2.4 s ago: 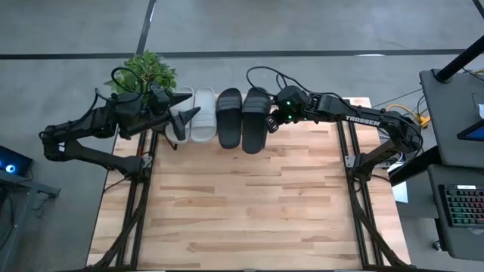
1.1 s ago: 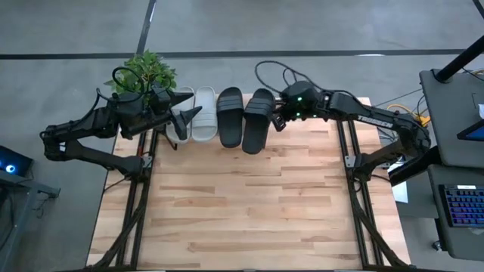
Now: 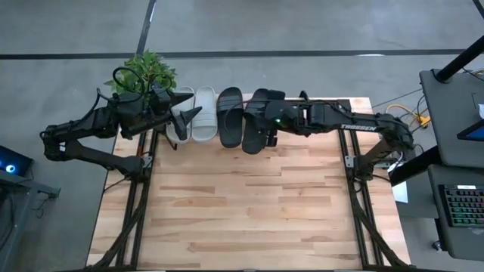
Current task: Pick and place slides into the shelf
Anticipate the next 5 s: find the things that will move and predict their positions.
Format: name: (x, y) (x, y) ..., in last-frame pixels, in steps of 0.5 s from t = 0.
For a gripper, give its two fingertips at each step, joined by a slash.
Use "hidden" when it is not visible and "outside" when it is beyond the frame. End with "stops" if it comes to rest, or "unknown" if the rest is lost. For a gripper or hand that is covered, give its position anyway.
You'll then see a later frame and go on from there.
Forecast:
black slide sandal: (257, 121) (257, 121) (257, 121) (257, 121) (257, 120) (257, 120) (255, 117) (253, 116) (254, 117) (251, 114) (245, 110)
robot's right gripper: (256, 120)/(258, 110) (258, 117)/(259, 108) (261, 113)/(261, 107) (261, 108)/(261, 107) (254, 108)/(254, 108) (256, 105)/(256, 105) (259, 101)/(259, 101) (257, 96)/(257, 96) (259, 101)/(259, 101) (261, 98)/(261, 97) (253, 92)/(254, 92)

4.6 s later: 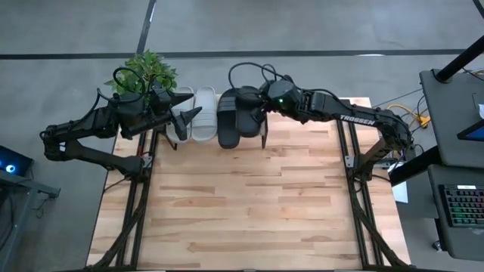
robot's right gripper: (258, 94)/(258, 94) (254, 93)/(254, 93) (264, 99)/(264, 99) (263, 102)/(263, 102) (258, 100)/(258, 100) (262, 96)/(262, 96) (256, 102)/(257, 102) (261, 104)/(261, 104) (262, 107)/(264, 104) (261, 102)/(265, 96) (257, 110)/(259, 104)

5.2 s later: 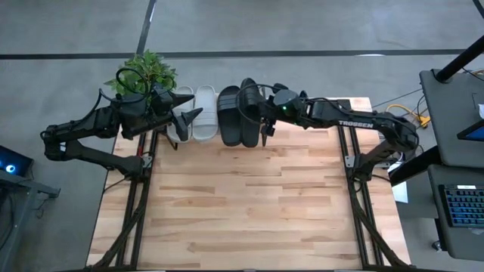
robot's right gripper: (256, 110)/(258, 103) (258, 106)/(258, 106) (260, 105)/(260, 105) (262, 102)/(262, 102) (263, 100)/(263, 100) (261, 94)/(261, 94) (264, 94)/(264, 94) (259, 96)/(259, 96) stops

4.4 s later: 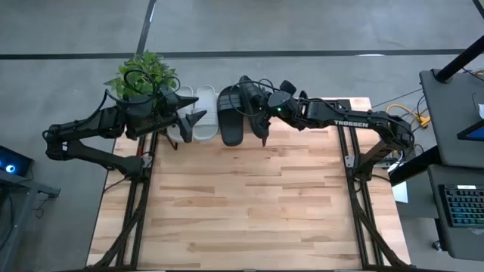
robot's right gripper: (263, 98)/(263, 98) (260, 97)/(261, 97) (263, 99)/(263, 99) (259, 103)/(260, 101) (256, 103)/(263, 95) (241, 116)/(242, 106) (249, 109)/(250, 100) (254, 102)/(254, 99) (257, 87)/(257, 87) (258, 92)/(258, 92) (255, 93)/(255, 93)

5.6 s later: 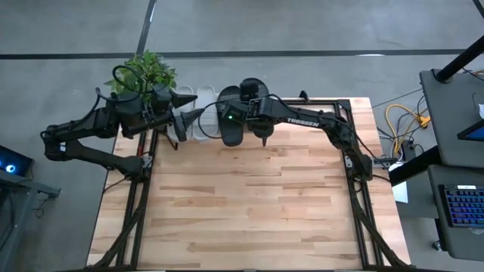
robot's left gripper: (198, 97)/(204, 108) (201, 99)/(207, 110) (207, 100)/(213, 112) (207, 100)/(213, 111) (206, 100)/(212, 112) (200, 99)/(206, 112) (201, 95)/(209, 105) (198, 86)/(207, 95) (202, 79)/(210, 88) (205, 68)/(213, 77) (189, 49)/(200, 59)
robot's right gripper: (249, 99)/(249, 99) (250, 102)/(250, 102) (248, 101)/(248, 101) (244, 105)/(245, 103) (244, 98)/(249, 90) (237, 95)/(237, 93) (243, 82)/(244, 81) (255, 63)/(256, 62) (259, 59)/(259, 58) (259, 59)/(260, 58) (247, 63)/(247, 62)

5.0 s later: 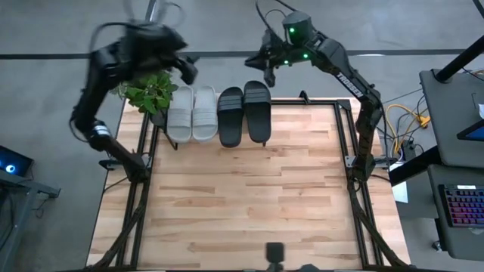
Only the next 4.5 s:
robot's left gripper: (189, 49)/(200, 59) (152, 26)/(164, 37) (152, 28)/(165, 38) (179, 78)/(186, 90) (199, 104)/(202, 117) (190, 115)/(191, 128) (179, 123)/(183, 135) (174, 125)/(179, 137) (183, 124)/(186, 134) (179, 123)/(184, 132)
robot's right gripper: (247, 63)/(247, 62) (216, 83)/(216, 82) (200, 101)/(199, 101) (223, 73)/(223, 73) (247, 57)/(247, 57) (249, 61)/(249, 61) (249, 61)/(249, 61) (265, 51)/(265, 51) (272, 53)/(272, 53) (272, 55)/(272, 55)

